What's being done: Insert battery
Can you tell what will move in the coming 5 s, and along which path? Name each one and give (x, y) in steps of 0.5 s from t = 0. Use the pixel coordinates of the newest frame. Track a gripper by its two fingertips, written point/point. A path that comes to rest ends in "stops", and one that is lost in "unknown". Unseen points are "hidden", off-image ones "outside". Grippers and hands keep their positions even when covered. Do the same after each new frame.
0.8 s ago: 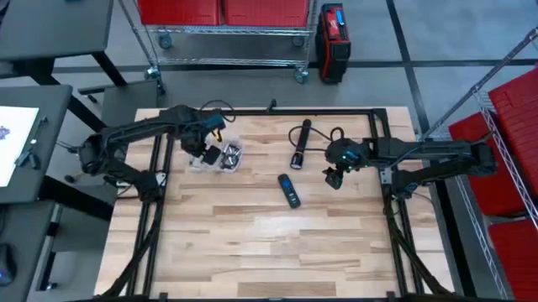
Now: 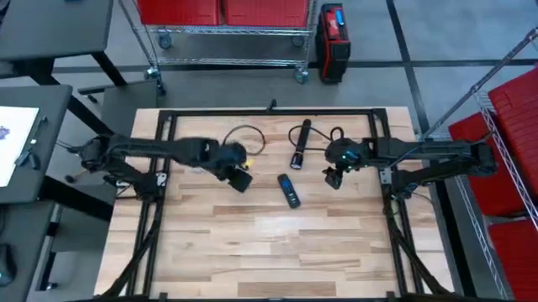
left gripper: (228, 182)/(229, 179) (248, 196)/(250, 194) (254, 204)/(256, 201) (255, 205)/(256, 202) (252, 201)/(254, 198) (235, 182)/(237, 179) (206, 164)/(207, 161) (201, 157)/(202, 154) (208, 150)/(208, 148) (209, 153)/(210, 150) (210, 156)/(211, 154)
right gripper: (323, 173)/(323, 171) (325, 174)/(325, 173) (330, 179)/(330, 177) (330, 181)/(330, 180) (330, 181)/(330, 180) (330, 181)/(330, 180) (328, 181)/(328, 180) (328, 181)/(328, 180) (309, 168)/(309, 165) (360, 153)/(360, 151) (368, 155)/(368, 153)

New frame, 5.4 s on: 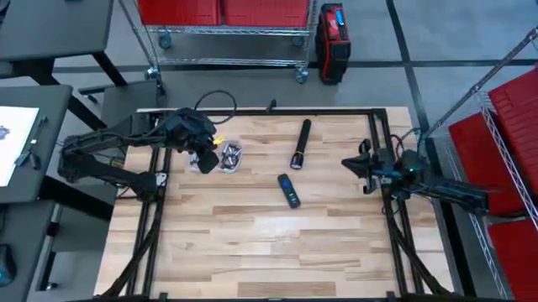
left gripper: (211, 159)/(212, 157) (214, 168)/(214, 165) (234, 169)/(234, 166) (218, 183)/(218, 181) (212, 184)/(212, 182) stops

